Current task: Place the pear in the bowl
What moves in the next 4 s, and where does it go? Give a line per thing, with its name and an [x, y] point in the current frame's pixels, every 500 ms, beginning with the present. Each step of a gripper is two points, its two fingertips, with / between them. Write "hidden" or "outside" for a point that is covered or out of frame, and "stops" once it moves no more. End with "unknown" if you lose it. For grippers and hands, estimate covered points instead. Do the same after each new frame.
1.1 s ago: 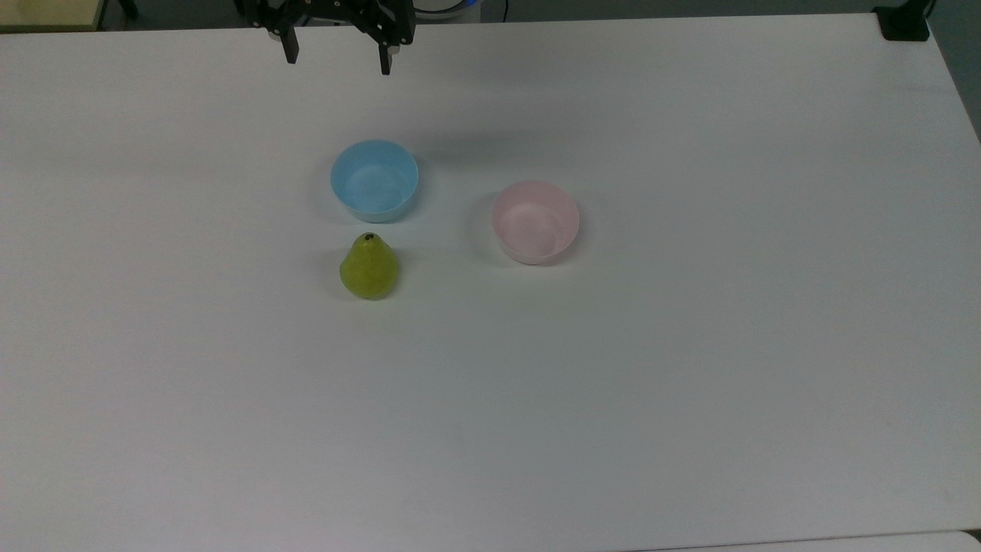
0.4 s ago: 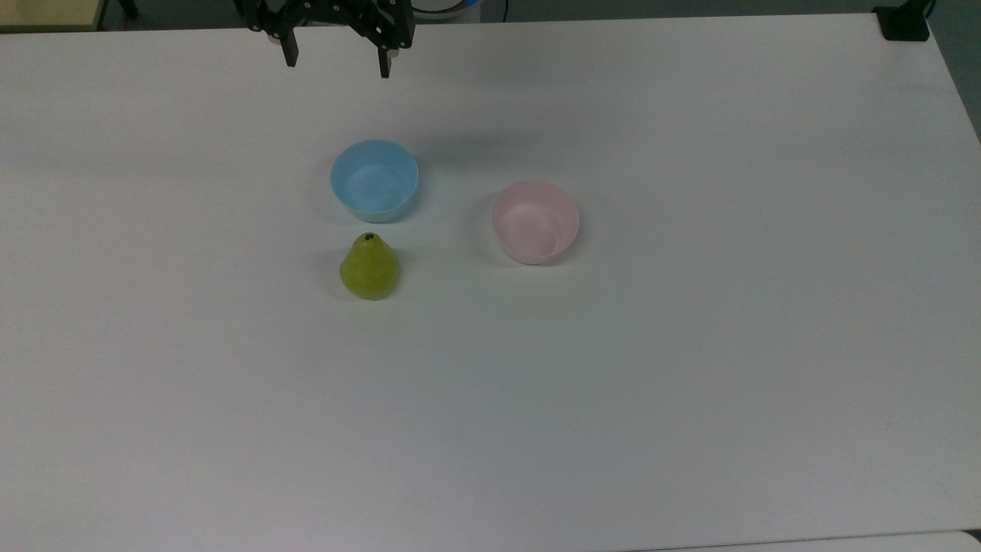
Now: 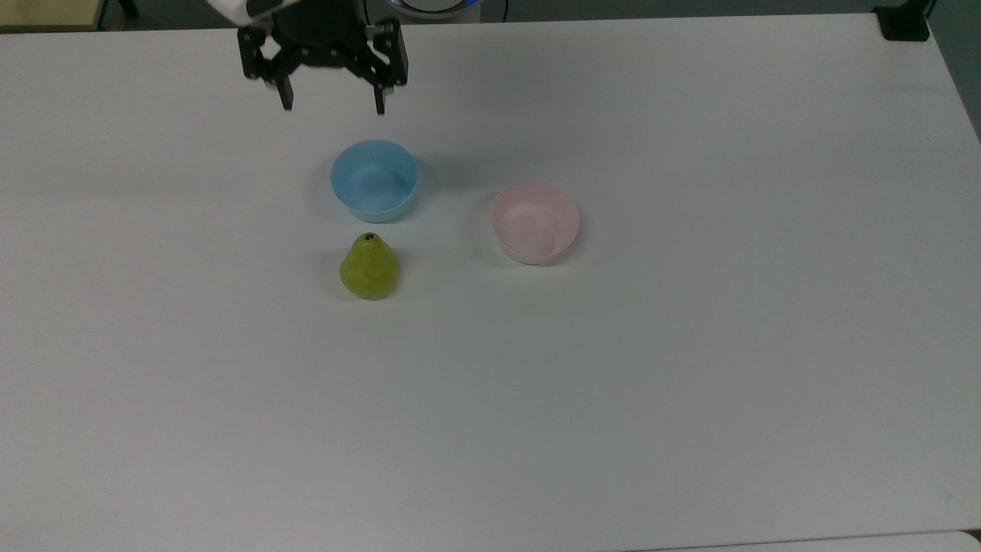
green pear: [369, 268] [369, 268] [370, 268] [388, 254] [409, 236] [482, 215] [532, 204] [531, 209] [529, 221]
gripper: [294, 100]/[376, 104] [321, 203]/[396, 203] [353, 253]/[421, 250] [350, 262]/[406, 260] [365, 245]/[416, 241] [460, 212]/[512, 207] [515, 199]/[563, 195] [510, 204]/[559, 200] [493, 202]/[559, 199]

